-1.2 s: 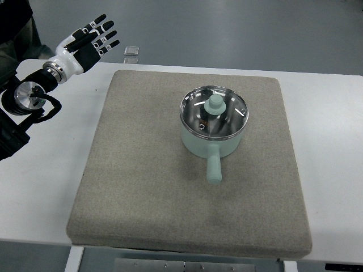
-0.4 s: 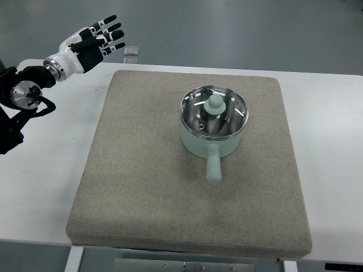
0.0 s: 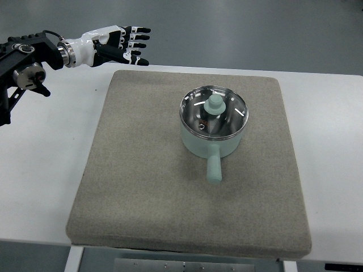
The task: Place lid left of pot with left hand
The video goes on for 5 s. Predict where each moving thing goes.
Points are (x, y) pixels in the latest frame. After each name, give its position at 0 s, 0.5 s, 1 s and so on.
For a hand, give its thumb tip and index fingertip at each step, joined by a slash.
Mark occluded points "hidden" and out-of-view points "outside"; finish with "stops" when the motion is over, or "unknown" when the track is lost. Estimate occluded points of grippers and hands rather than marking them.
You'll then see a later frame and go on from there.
glass lid with mint green knob: (214, 113) (214, 113) (214, 113) (214, 113) (214, 113) (214, 113) (213, 112) (213, 112) (214, 107) (196, 87) (159, 79)
black and white five-fingered robot hand: (147, 63)/(150, 31) (174, 92)/(199, 53) (193, 104)/(229, 72) (203, 108)/(240, 85) (204, 108)/(233, 92) (206, 107)/(227, 98) (206, 106)/(225, 99) (206, 105)/(222, 101) (208, 100)/(222, 96) (190, 80)/(204, 76) (154, 74)/(167, 67)

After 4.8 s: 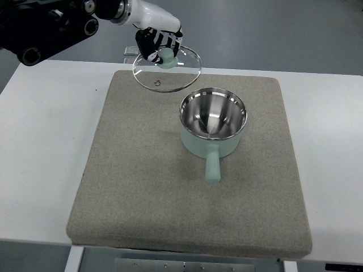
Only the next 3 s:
glass lid with mint green knob: (167, 69) (149, 95) (141, 110) stops
black and white five-fingered robot hand: (161, 62)/(175, 56) (144, 91)/(155, 83) (135, 106)/(147, 96) (135, 80)/(143, 43) (123, 34)/(112, 6) (105, 24)/(97, 8) (94, 18)/(88, 10)

